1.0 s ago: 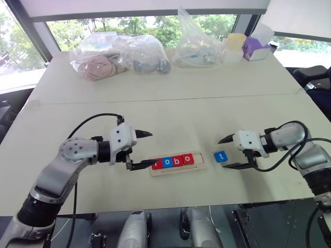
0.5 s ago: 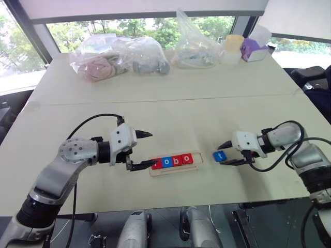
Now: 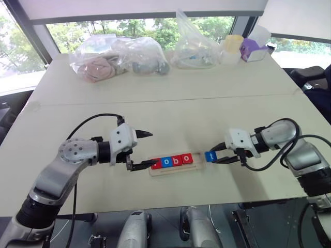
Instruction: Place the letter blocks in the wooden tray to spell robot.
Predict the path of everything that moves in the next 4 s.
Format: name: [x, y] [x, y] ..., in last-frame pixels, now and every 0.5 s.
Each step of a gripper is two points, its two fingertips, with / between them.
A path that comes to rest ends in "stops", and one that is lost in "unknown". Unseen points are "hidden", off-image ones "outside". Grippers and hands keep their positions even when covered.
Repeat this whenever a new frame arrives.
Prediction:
blue letter t block: [210, 156] [203, 158] [200, 158] [198, 158] stops
right gripper: [209, 151]/[212, 162] [202, 153]/[205, 164] [199, 153]/[201, 164] [197, 152]/[199, 164] [195, 152]/[198, 164] [195, 150]/[198, 167] [195, 145]/[199, 166] [197, 139]/[201, 159] [197, 135]/[200, 155]

